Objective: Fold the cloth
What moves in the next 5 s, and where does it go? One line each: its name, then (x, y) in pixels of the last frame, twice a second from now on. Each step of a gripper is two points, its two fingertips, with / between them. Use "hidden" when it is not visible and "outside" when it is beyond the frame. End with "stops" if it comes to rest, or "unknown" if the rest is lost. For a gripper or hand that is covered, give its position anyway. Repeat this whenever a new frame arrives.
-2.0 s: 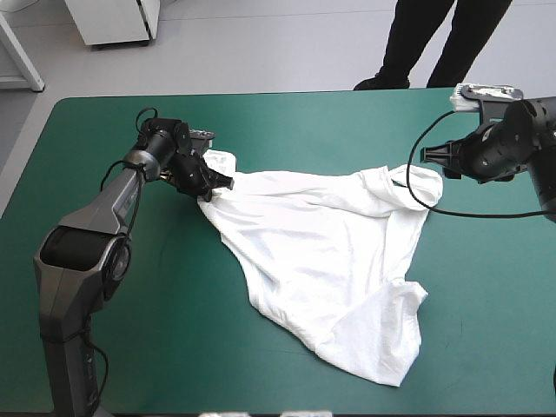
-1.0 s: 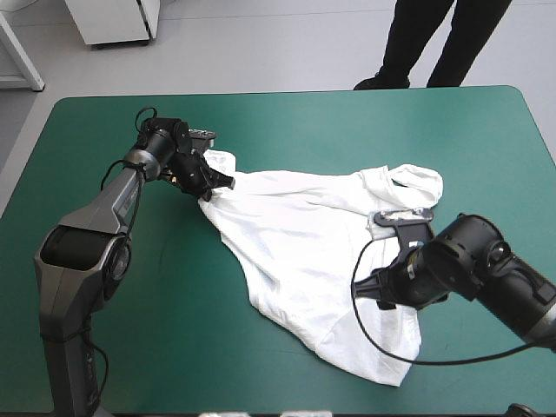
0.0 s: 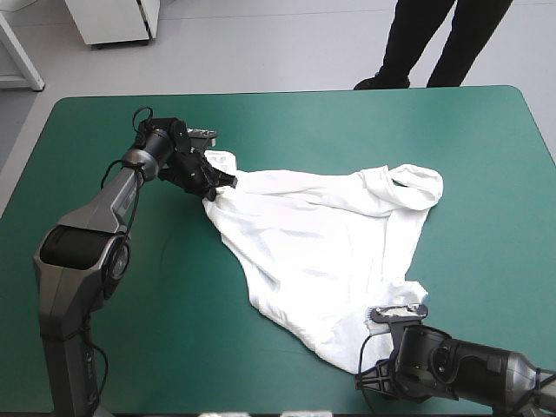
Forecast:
white T-shirt: (331, 253) (331, 252) (327, 245) (291, 175) (272, 133) (257, 153) (286, 189) (296, 211) (296, 220) stops
left gripper: (209, 201)/(214, 201) (209, 201)/(214, 201) (205, 189)/(209, 189) (161, 112)/(166, 112) (78, 28)/(84, 26) outside (140, 42)/(145, 41) (199, 104)/(203, 103) (215, 133)/(224, 131) (204, 131)/(222, 127) (171, 158)/(196, 150)
right gripper: (383, 385)/(411, 387) (392, 378)/(397, 380) (384, 340)/(389, 342) (427, 180)/(432, 181) (482, 17)/(489, 19) outside (414, 26)/(420, 27) (399, 82)/(404, 83) (388, 119)/(400, 121) (382, 109)/(408, 111) (405, 127)/(434, 130)

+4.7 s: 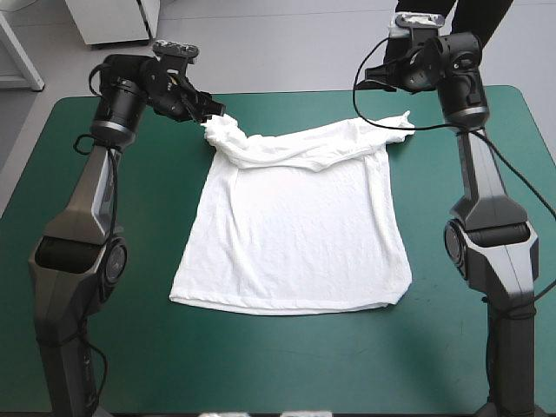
white T-shirt: (296, 221) (296, 221) (296, 221) (296, 221) (296, 221) (296, 221) (296, 221) (296, 221) (296, 221) (299, 212) (307, 184)
left gripper: (192, 121)/(214, 116) (155, 185)/(182, 174) (139, 233)/(167, 221) (157, 257)/(176, 249) (174, 280)/(185, 277) (185, 295)/(190, 295) (185, 295)/(190, 295) (185, 295)/(190, 295) (186, 295)/(191, 295) (188, 271)/(192, 270) (177, 191)/(181, 189)
right gripper: (387, 89)/(415, 92) (419, 155)/(447, 159) (440, 204)/(469, 208) (446, 227)/(476, 231) (452, 249)/(482, 254) (444, 266)/(475, 270) (414, 275)/(445, 278) (385, 284)/(416, 285) (385, 287)/(400, 288) (393, 277)/(398, 278) (421, 211)/(427, 212)

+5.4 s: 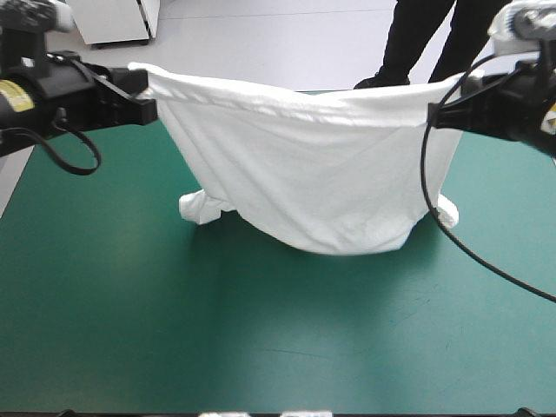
white T-shirt: (313, 156) (279, 161) (287, 162) (304, 57) (304, 102) (304, 128) (304, 159) (300, 202) (297, 226) (296, 240) (295, 248)
left gripper: (141, 83)/(146, 80) outside (117, 0)/(123, 0) outside (235, 98)/(239, 97) (234, 133)/(238, 132) (207, 206)/(212, 204) (176, 280)/(181, 277) (153, 309)/(166, 304) (130, 312)/(157, 306) (130, 275)/(163, 266)
right gripper: (465, 87)/(471, 88) outside (443, 4)/(450, 5) outside (386, 103)/(391, 104) (385, 144)/(390, 144) (394, 212)/(399, 213) (406, 281)/(411, 281) (411, 300)/(425, 300) (412, 292)/(439, 291) (422, 253)/(459, 252)

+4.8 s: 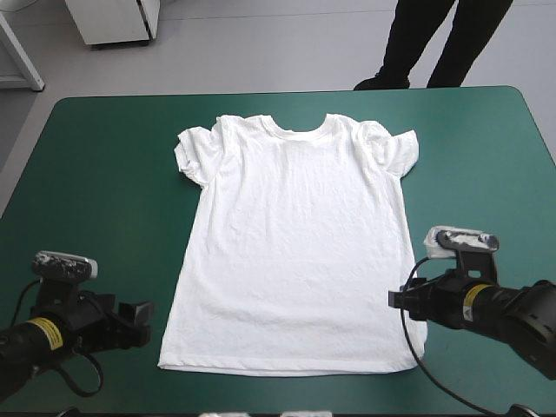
white T-shirt: (295, 248) (295, 248) (295, 248) (295, 248) (295, 248) (295, 248) (295, 248) (295, 248) (295, 248) (296, 244) (297, 215)
left gripper: (116, 315)/(151, 307) (156, 203)/(183, 192) (159, 168)/(185, 164) (168, 189)/(199, 189) (182, 206)/(207, 209) (196, 214)/(208, 215) (202, 214)/(207, 215) (202, 214)/(207, 215) (202, 214)/(207, 215) (201, 202)/(206, 202) (188, 149)/(193, 149)
right gripper: (413, 286)/(449, 284) (440, 193)/(477, 193) (440, 161)/(471, 165) (425, 158)/(454, 162) (425, 158)/(454, 162) (422, 163)/(450, 166) (415, 174)/(439, 176) (407, 188)/(425, 190) (400, 203)/(411, 203) (399, 197)/(403, 197) (411, 149)/(416, 149)

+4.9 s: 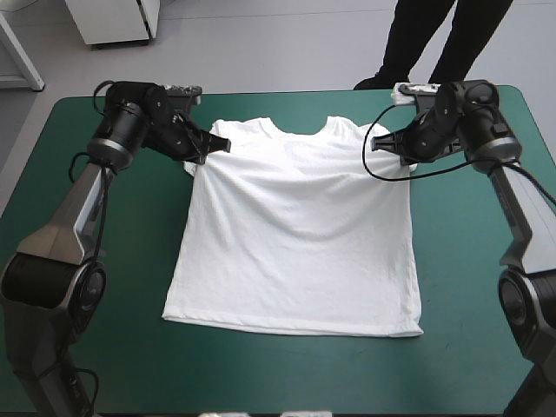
white T-shirt: (296, 229) (299, 177) (294, 140) (295, 112) (303, 135) (303, 161) (305, 202) (305, 227) (304, 232) stops
left gripper: (198, 163)/(202, 163) (163, 111)/(168, 111) (145, 63)/(150, 61) (166, 27)/(171, 26) (200, 91)/(205, 90) (205, 171)/(210, 170) (196, 247)/(200, 246) (184, 298)/(198, 294) (169, 277)/(190, 266) (152, 236)/(176, 221) (144, 233)/(173, 235)
right gripper: (403, 164)/(407, 164) (433, 109)/(438, 110) (439, 66)/(444, 67) (428, 32)/(433, 33) (402, 95)/(407, 96) (403, 178)/(409, 179) (410, 247)/(415, 248) (410, 288)/(428, 290) (420, 260)/(449, 264) (438, 222)/(471, 226) (441, 222)/(473, 227)

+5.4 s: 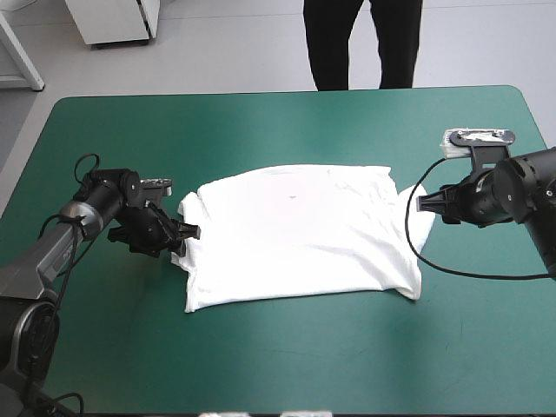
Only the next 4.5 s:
left gripper: (156, 256)/(182, 255) (168, 261)/(182, 261) (180, 255)/(187, 256) (192, 240)/(196, 240) (218, 241)/(223, 240) (233, 245)/(247, 243) (186, 239)/(207, 231) (149, 238)/(171, 227) stops
right gripper: (447, 222)/(480, 226) (446, 222)/(480, 226) (447, 225)/(481, 229) (447, 227)/(481, 231) (448, 227)/(481, 231) (449, 228)/(481, 231) (436, 223)/(465, 226) (425, 216)/(453, 219) (421, 215)/(448, 219) (422, 217)/(435, 219)

